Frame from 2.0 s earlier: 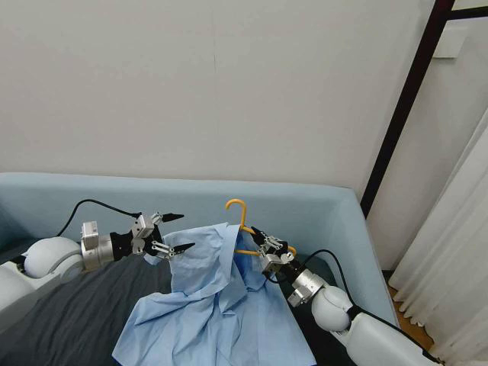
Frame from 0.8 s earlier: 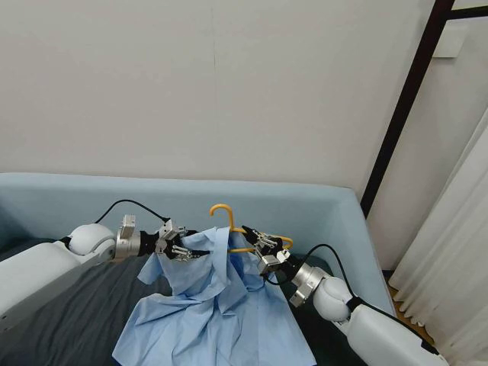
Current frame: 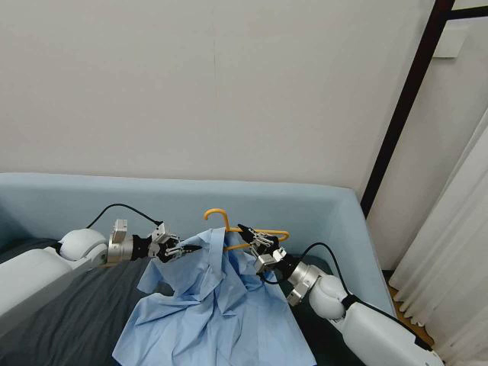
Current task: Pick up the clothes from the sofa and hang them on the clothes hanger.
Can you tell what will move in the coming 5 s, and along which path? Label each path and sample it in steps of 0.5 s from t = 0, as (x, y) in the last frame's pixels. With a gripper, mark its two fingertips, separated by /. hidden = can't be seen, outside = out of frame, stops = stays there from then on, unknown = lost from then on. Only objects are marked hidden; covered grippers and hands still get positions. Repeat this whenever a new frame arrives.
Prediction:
light blue shirt: (214, 307) (213, 303) (212, 304) (211, 304) (210, 304) (209, 304) (210, 304) (212, 306) (213, 303) (207, 288) (206, 284)
orange clothes hanger: (226, 236) (218, 230) (217, 229) (215, 229) (212, 229) (209, 229) (205, 233) (201, 246) (197, 255) (195, 236) (192, 227)
robot's left gripper: (199, 246)/(199, 246) (191, 246)/(192, 246) (191, 245)/(191, 246) (189, 252)/(189, 252) (187, 248)/(187, 248) (183, 252)/(183, 252) (179, 255)/(179, 256) (172, 262)/(172, 262) (167, 266)/(167, 267) (168, 247)/(168, 248) (167, 236)/(167, 236)
robot's right gripper: (241, 227)/(240, 228) (245, 225)/(240, 232) (280, 255)/(264, 274) (267, 263)/(248, 282) (253, 264)/(238, 277) (247, 271)/(242, 275) (246, 268)/(246, 269) (254, 244)/(254, 244) (264, 225)/(264, 225) (270, 201)/(270, 201) (275, 203)/(275, 203)

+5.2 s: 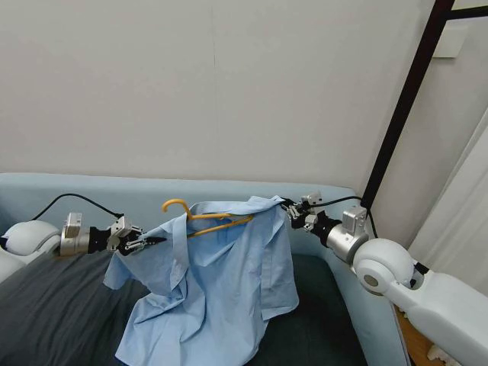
light blue shirt: (206, 282) (207, 279) (213, 267) (223, 268) (233, 265) (241, 258) (243, 255) (238, 256) (237, 264) (250, 272) (261, 280)
orange clothes hanger: (191, 224) (194, 226) (210, 195) (223, 201) (236, 198) (243, 189) (244, 186) (239, 187) (239, 199) (256, 213) (271, 222)
robot's left gripper: (163, 237)/(163, 238) (165, 239)/(165, 240) (184, 214)/(184, 215) (196, 218)/(196, 219) (208, 211)/(208, 212) (212, 201)/(212, 202) (214, 201)/(214, 202) (208, 194)/(208, 194) (204, 209)/(203, 210) (234, 218)/(234, 219) (241, 225)/(241, 225)
robot's right gripper: (279, 199)/(279, 199) (264, 189)/(264, 189) (250, 227)/(250, 228) (249, 252)/(248, 253) (239, 260)/(239, 260) (240, 268)/(240, 268) (237, 270)/(237, 270) (274, 278)/(265, 295) (303, 212)/(278, 239) (335, 204)/(314, 229) (334, 216)/(316, 244)

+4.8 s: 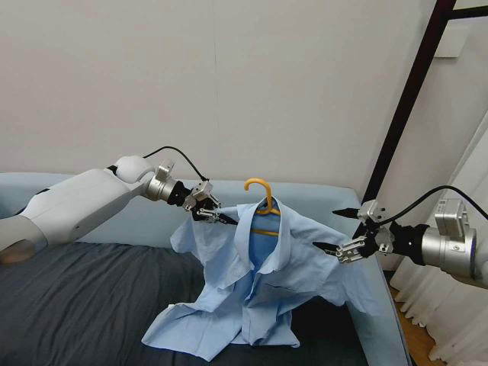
light blue shirt: (257, 277) (266, 284) (273, 290) (273, 290) (271, 287) (266, 279) (263, 266) (276, 249) (289, 233) (296, 222) (295, 215)
orange clothes hanger: (267, 218) (277, 227) (284, 235) (282, 235) (282, 229) (284, 218) (287, 206) (291, 185) (296, 165) (298, 151) (294, 143)
robot's left gripper: (235, 221)/(235, 222) (247, 236)/(247, 236) (249, 237)/(249, 238) (250, 231)/(249, 236) (244, 209)/(239, 229) (196, 186)/(198, 215) (192, 194)/(210, 217) (214, 191)/(242, 202) (235, 169)/(268, 176) (252, 176)/(274, 180) (265, 173)/(268, 173)
robot's right gripper: (334, 214)/(316, 241) (324, 226)/(310, 249) (315, 242)/(310, 250) (308, 248)/(307, 250) (308, 243)/(306, 245) (306, 235)/(305, 237) (309, 218)/(308, 219) (322, 176)/(320, 176) (318, 173)/(316, 173) (316, 167)/(314, 168) (313, 163)/(311, 163)

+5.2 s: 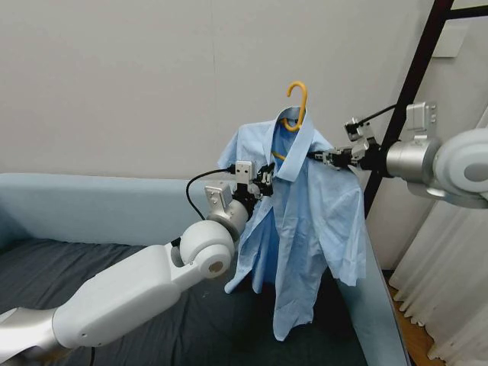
light blue shirt: (295, 210) (295, 199) (302, 198) (319, 205) (340, 211) (357, 200) (372, 177) (397, 138) (415, 145) (420, 147) (425, 148)
orange clothes hanger: (292, 138) (294, 126) (304, 123) (325, 129) (347, 133) (370, 119) (393, 93) (435, 53) (447, 55) (450, 53) (452, 51)
robot's left gripper: (271, 166)/(271, 166) (265, 147)/(265, 147) (240, 178)/(251, 179) (192, 204)/(220, 205) (153, 244)/(184, 245) (129, 287)/(162, 282) (132, 293)/(166, 286) (135, 294)/(168, 287) (133, 295)/(167, 288) (131, 292)/(164, 286) (132, 290)/(165, 284)
robot's right gripper: (313, 154)/(311, 154) (315, 136)/(313, 136) (318, 139)/(316, 140) (340, 140)/(338, 140) (361, 150)/(359, 150) (407, 139)/(404, 138) (403, 109)/(401, 109) (454, 67)/(450, 67) (471, 70)/(467, 70) outside (486, 66)/(482, 67)

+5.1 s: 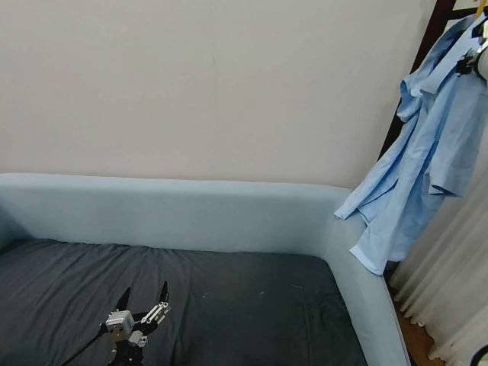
light blue shirt: (425, 149) (419, 147) (413, 146) (412, 143) (412, 141) (408, 140) (410, 140) (415, 139) (417, 138) (414, 138) (410, 139)
orange clothes hanger: (453, 50) (449, 48) (446, 46) (447, 47) (448, 47) (442, 45) (448, 45) (449, 46) stops
robot's left gripper: (130, 290)/(163, 283) (120, 289)/(154, 281) (119, 290)/(153, 283) (118, 289)/(152, 282) (116, 292)/(151, 284) (111, 294)/(146, 286) (108, 295)/(143, 286) (109, 295)/(145, 286) (106, 300)/(142, 290) (108, 299)/(144, 290) (117, 306)/(154, 301)
robot's right gripper: (475, 58)/(472, 59) (471, 46)/(467, 46) (453, 56)/(450, 56) (460, 56)/(457, 56) (454, 68)/(451, 68) (452, 61)/(442, 60) (457, 40)/(422, 40) (381, 68)/(347, 65) (362, 179)/(331, 181) (394, 265)/(355, 266) (391, 291)/(349, 291)

